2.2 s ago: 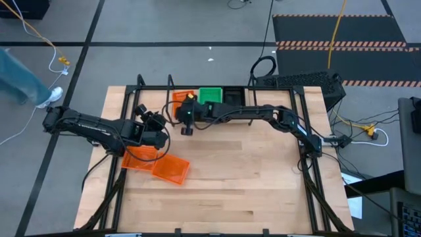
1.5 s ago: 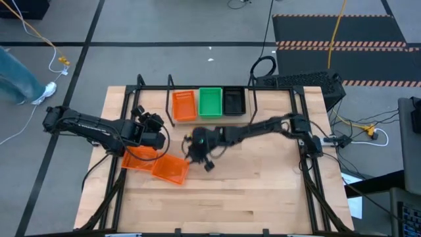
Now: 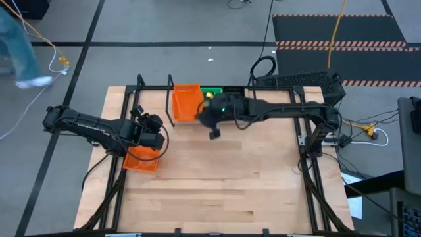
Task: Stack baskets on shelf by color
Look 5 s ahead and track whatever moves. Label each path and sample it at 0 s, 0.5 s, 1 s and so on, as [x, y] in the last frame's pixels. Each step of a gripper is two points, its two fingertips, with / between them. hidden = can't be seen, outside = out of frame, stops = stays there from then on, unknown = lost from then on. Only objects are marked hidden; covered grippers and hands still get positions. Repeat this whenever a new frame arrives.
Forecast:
orange plastic basket: [141, 158] [141, 158] [141, 158] [141, 158] [141, 158] [140, 157] [138, 156] [136, 154] [138, 155] [155, 160] [180, 167]
robot's left gripper: [155, 114]/[158, 119] [156, 114]/[159, 119] [156, 114]/[159, 119] [156, 114]/[159, 119] [156, 114]/[159, 119] [155, 133]/[158, 137] [155, 157]/[159, 160] [154, 161]/[158, 164] [149, 156]/[153, 160] [178, 168]/[181, 173] [166, 150]/[169, 154]
robot's right gripper: [194, 118]/[194, 118] [184, 109]/[184, 109] [185, 112]/[185, 112] [186, 112]/[186, 108] [184, 129]/[183, 124] [185, 139]/[184, 133] [211, 107]/[212, 101] [218, 106]/[219, 100] [217, 116]/[217, 110] stops

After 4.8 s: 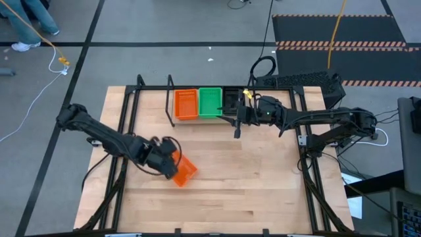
orange plastic basket: [180, 168] [180, 166] [180, 164] [180, 160] [182, 151] [182, 149] [183, 149] [184, 128] [185, 107] [186, 101] [186, 102]
robot's left gripper: [173, 156]/[176, 161] [164, 152]/[168, 156] [168, 160]/[168, 160] [168, 148]/[168, 148] [169, 140]/[169, 141] [170, 139]/[170, 140] [169, 138]/[170, 140] [150, 109]/[155, 115] [150, 109]/[155, 114] [154, 110]/[159, 115] [154, 110]/[160, 115]
robot's right gripper: [216, 115]/[217, 108] [216, 115]/[217, 108] [216, 115]/[217, 108] [203, 147]/[202, 141] [199, 165]/[195, 159] [197, 162]/[193, 157] [194, 158]/[194, 158] [193, 118]/[193, 118] [191, 104]/[191, 104] [190, 109]/[190, 109] [190, 113]/[190, 107]

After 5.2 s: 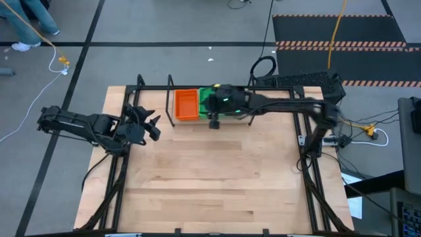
robot's left gripper: [155, 111]/[160, 116] [168, 119]/[172, 124] [165, 118]/[169, 123] [167, 123]/[170, 129] [162, 119]/[165, 125] [158, 125]/[160, 131] [160, 130]/[162, 136] [162, 128]/[162, 129] stops
robot's right gripper: [198, 112]/[198, 104] [240, 128]/[239, 124] [264, 137]/[263, 133] [263, 137]/[262, 134] [267, 137]/[266, 134] [269, 136]/[268, 133] [272, 140]/[271, 137] stops

